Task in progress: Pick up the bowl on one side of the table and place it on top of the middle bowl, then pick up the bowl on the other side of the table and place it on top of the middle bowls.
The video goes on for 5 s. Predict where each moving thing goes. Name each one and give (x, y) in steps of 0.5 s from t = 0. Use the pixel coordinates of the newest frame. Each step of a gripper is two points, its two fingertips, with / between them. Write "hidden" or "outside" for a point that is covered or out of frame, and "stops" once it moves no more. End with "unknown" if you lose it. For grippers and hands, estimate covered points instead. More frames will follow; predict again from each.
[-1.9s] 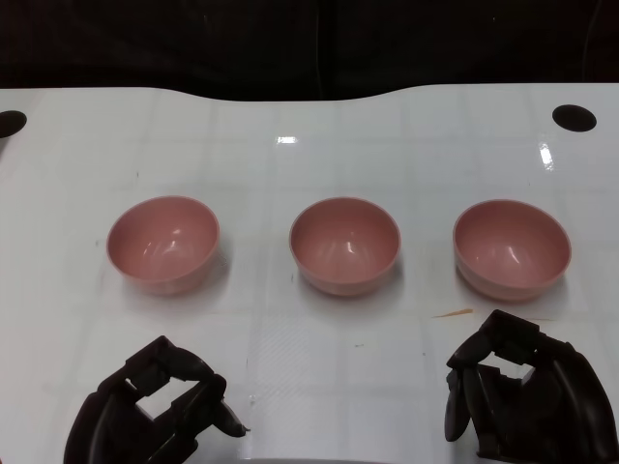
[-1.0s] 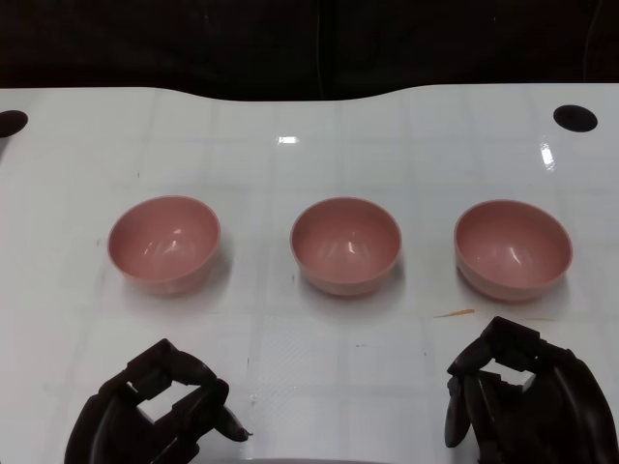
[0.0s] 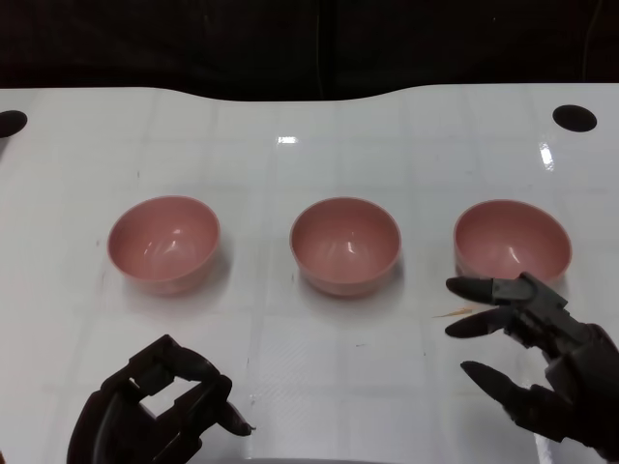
pink bowl: (512, 249) (512, 249) (512, 249) (512, 249) (512, 249) (514, 249) (530, 243) (521, 211) (472, 192) (415, 178) (372, 186)
right gripper: (462, 364)/(447, 283) (465, 344)/(464, 231) (478, 326)/(464, 215) (500, 306)/(485, 211) (498, 315)/(480, 229) (502, 323)/(481, 251) (509, 308)/(491, 255) (495, 274)/(488, 237) (453, 259)/(447, 225) (405, 250)/(398, 216) (371, 256)/(362, 221)

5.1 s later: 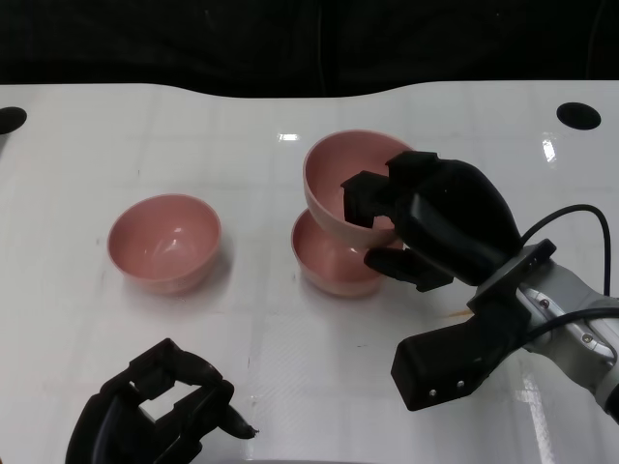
pink bowl: (365, 188) (355, 211) (349, 234) (351, 240) (352, 237) (356, 230) stops
left gripper: (253, 436)/(221, 380) (252, 437)/(221, 381) (253, 437)/(221, 381) (255, 437)/(223, 380) (254, 436)/(222, 380) (254, 434)/(221, 379) (254, 430)/(222, 374) (254, 418)/(225, 367) (245, 364)/(227, 313) (218, 349)/(213, 253) (204, 308)/(208, 198)
right gripper: (365, 258)/(356, 223) (359, 276)/(344, 238) (362, 288)/(331, 245) (354, 285)/(313, 226) (359, 308)/(310, 234) (369, 320)/(326, 243) (351, 290)/(317, 196) (377, 312)/(350, 250) (412, 345)/(391, 335) (457, 420)/(439, 391) (462, 442)/(447, 406)

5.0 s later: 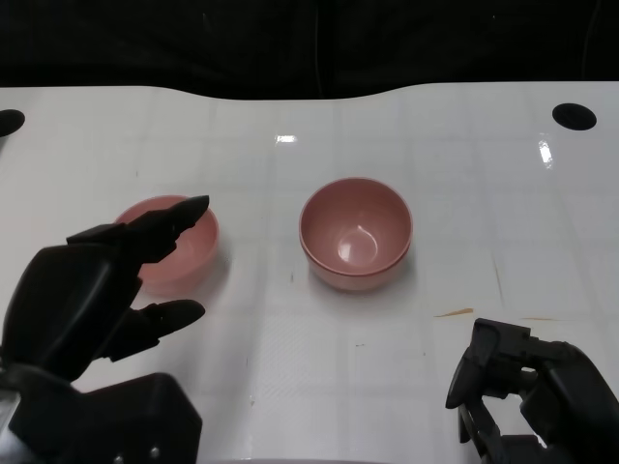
pink bowl: (163, 245) (163, 245) (163, 245) (160, 245) (172, 235) (201, 180) (230, 138) (265, 104) (315, 116) (345, 162) (356, 197)
left gripper: (204, 308)/(208, 198) (195, 307)/(201, 217) (186, 306)/(194, 236) (185, 302)/(196, 254) (191, 291)/(200, 251) (193, 239)/(201, 209) (193, 189)/(201, 177) (215, 154)/(220, 147) (260, 162)/(263, 156) (293, 196)/(309, 183) (303, 227)/(315, 220)
right gripper: (462, 442)/(447, 406) (462, 439)/(447, 401) (462, 436)/(448, 396) stops

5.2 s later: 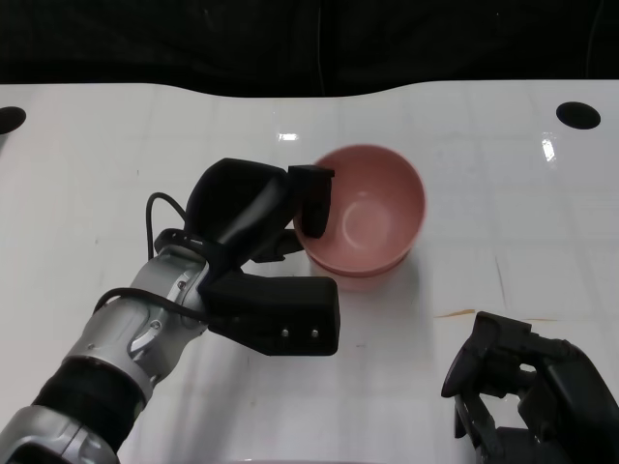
pink bowl: (359, 209) (368, 223) (364, 221) (363, 222) (361, 224) (361, 222) (359, 222) (350, 223) (356, 223) (362, 223) (362, 223)
left gripper: (305, 240)/(313, 236) (314, 250)/(323, 247) (320, 251)/(331, 232) (317, 239)/(339, 217) (320, 253)/(343, 225) (322, 262)/(353, 189) (322, 260)/(343, 157) (304, 281)/(321, 158) (273, 315)/(291, 233) (243, 349)/(260, 309) (232, 376)/(242, 337)

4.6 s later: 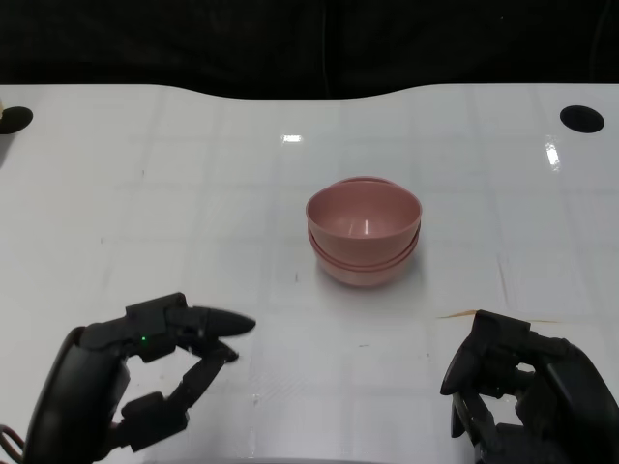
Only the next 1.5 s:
left gripper: (237, 356)/(254, 324) (230, 382)/(240, 341) (224, 408)/(225, 358) (219, 428)/(213, 371)

